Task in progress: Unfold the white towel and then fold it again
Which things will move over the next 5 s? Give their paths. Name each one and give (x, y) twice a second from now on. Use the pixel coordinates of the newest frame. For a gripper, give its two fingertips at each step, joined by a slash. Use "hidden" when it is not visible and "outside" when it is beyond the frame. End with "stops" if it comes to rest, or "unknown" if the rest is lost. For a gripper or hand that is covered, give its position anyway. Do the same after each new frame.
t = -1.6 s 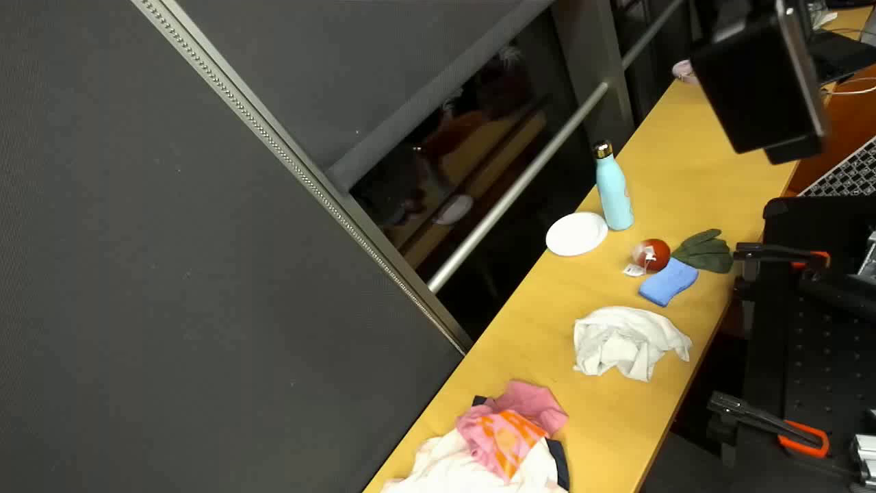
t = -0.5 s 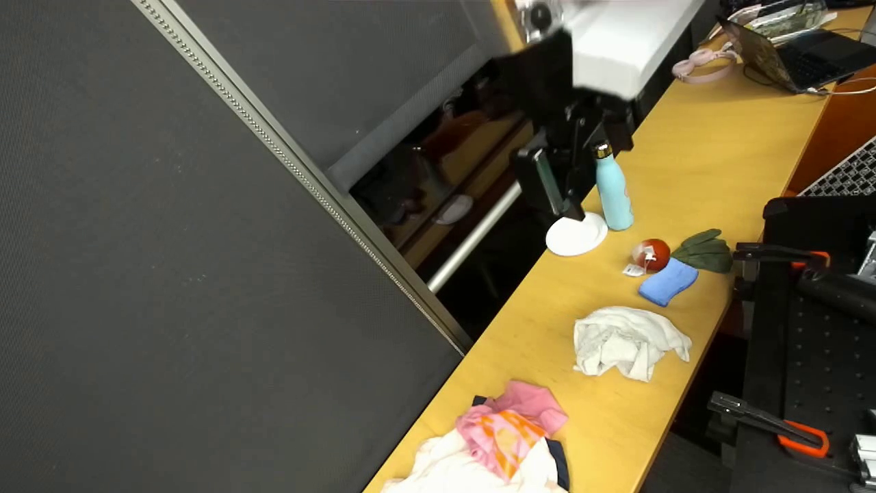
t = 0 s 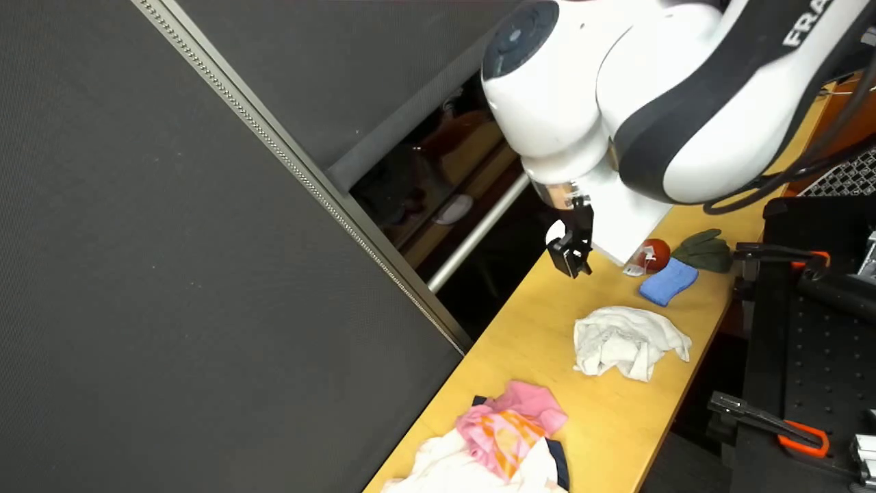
white towel: (628, 341) (628, 341) (628, 341) (628, 341) hidden hidden hidden hidden (623, 334) (609, 307) (591, 270)
gripper: (622, 221)/(586, 266) (638, 257)/(603, 296) (660, 300)/(625, 340) (626, 298)/(586, 328) (604, 309)/(566, 332) (602, 327)/(566, 348) (594, 337)/(571, 349) (581, 337)/(578, 338) (570, 315)/(568, 315) (568, 268)/(567, 268) (564, 224)/(563, 225)

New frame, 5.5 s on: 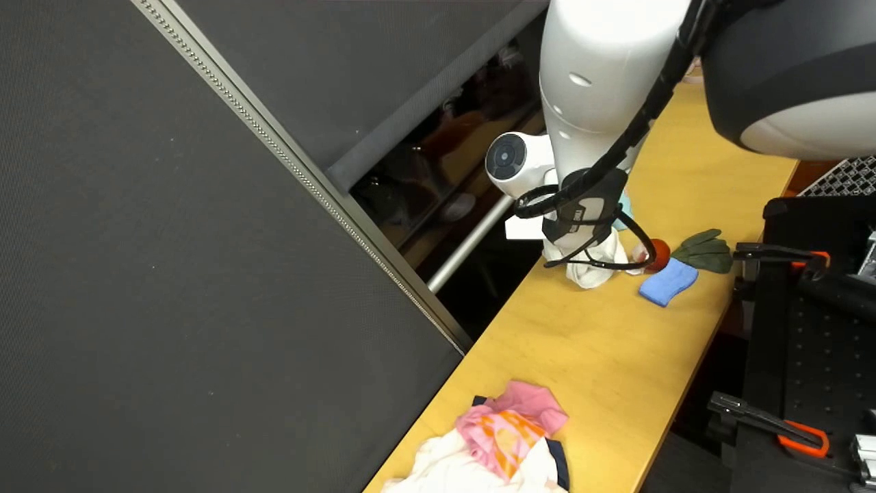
white towel: (586, 255) (592, 230) (592, 232) (590, 255) (583, 284) (576, 305) (583, 320) (596, 334) (608, 342) stops
gripper: (558, 202)/(557, 202) (562, 172)/(561, 172) (562, 177)/(561, 177) (558, 241)/(556, 241) (556, 275)/(555, 276) (555, 293)/(554, 294) (575, 318)/(574, 318) (604, 332)/(603, 333) (623, 318)/(608, 334) (644, 286)/(608, 314) (649, 296)/(610, 318)

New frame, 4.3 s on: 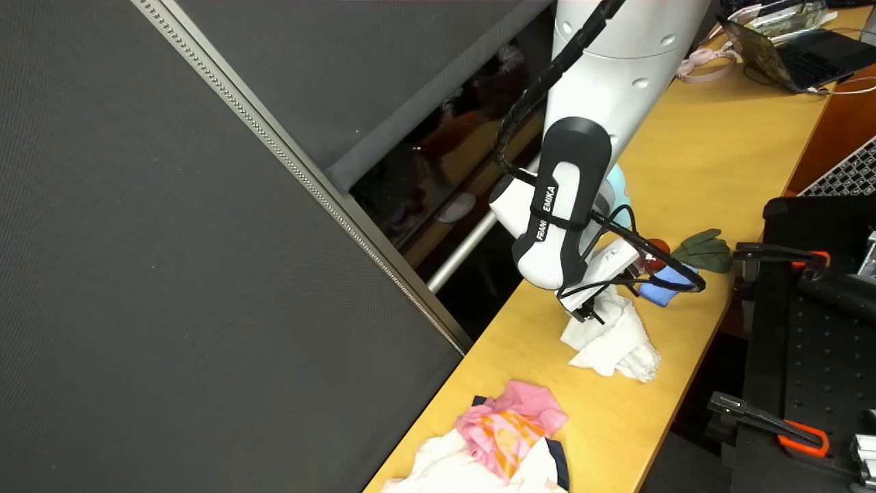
gripper: (634, 294)/(605, 318) (651, 290)/(613, 315) (642, 313)/(603, 330) (630, 326)/(590, 340) (621, 334)/(581, 347) (605, 328)/(565, 340) (604, 330)/(564, 344) (607, 330)/(568, 344) (612, 337)/(573, 350) (604, 345)/(586, 351) (587, 339)/(586, 339)

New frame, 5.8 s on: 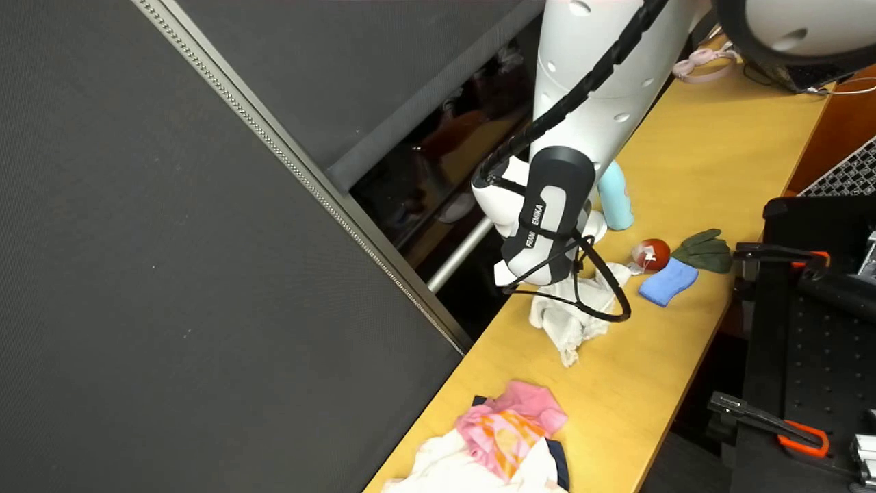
white towel: (576, 308) (570, 290) (564, 269) (550, 263) (528, 280) (506, 296) (479, 302) (495, 276) (510, 257) (522, 262) (528, 311)
gripper: (555, 273)/(554, 273) (546, 235)/(545, 235) (538, 196)/(537, 196) (490, 207)/(489, 207) (464, 258)/(463, 258) (448, 244)/(447, 244) (416, 206)/(415, 206) (450, 167)/(449, 167) (475, 138)/(473, 137) (459, 179)/(458, 179) (484, 238)/(483, 239)

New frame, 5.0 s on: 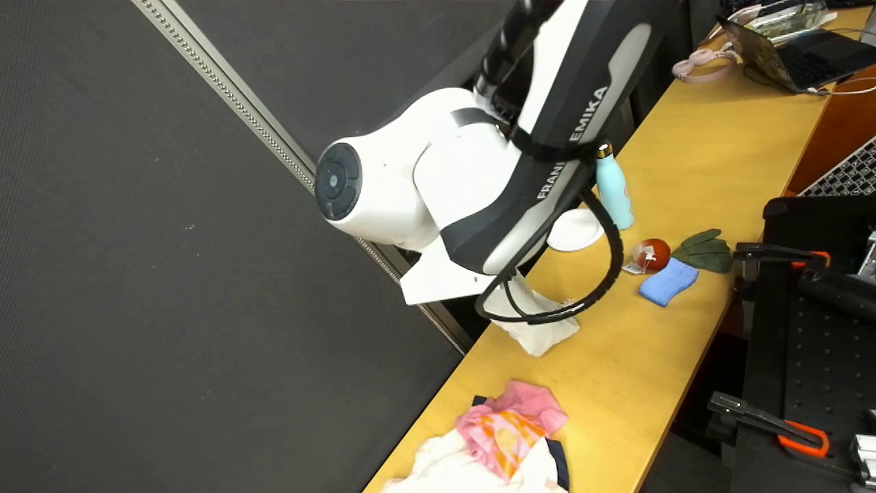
white towel: (528, 311) (552, 336) (560, 349) (576, 366) (589, 377) (594, 376) stops
gripper: (484, 238)/(483, 239) (528, 277)/(527, 278) (561, 303)/(561, 304) (594, 305)/(594, 307) (582, 335)/(582, 336) (574, 318)/(569, 341) (586, 280)/(562, 316) (601, 305)/(571, 331) (594, 308)/(562, 328) (598, 306)/(566, 325) (590, 311)/(564, 324)

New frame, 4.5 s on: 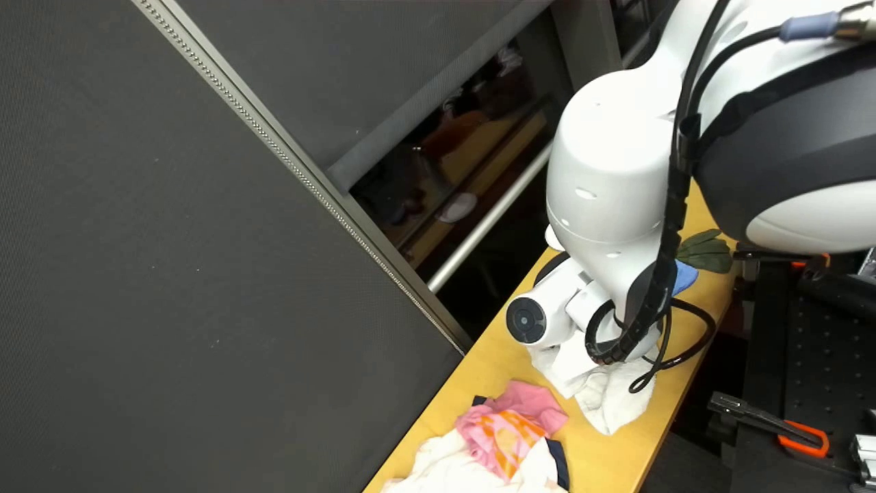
white towel: (595, 375) (598, 374) (599, 373) (599, 368) (603, 358) (607, 338) (603, 313) (586, 296) (590, 320) (603, 347) (606, 341)
gripper: (598, 306)/(566, 325) (589, 312)/(564, 324) (573, 312)/(567, 314) (566, 302)/(566, 303) (578, 288)/(577, 288) (585, 265)/(584, 266) (569, 240)/(568, 241) (554, 220)/(553, 221) (563, 269)/(562, 269) (595, 287)/(594, 288) (597, 283)/(596, 284)

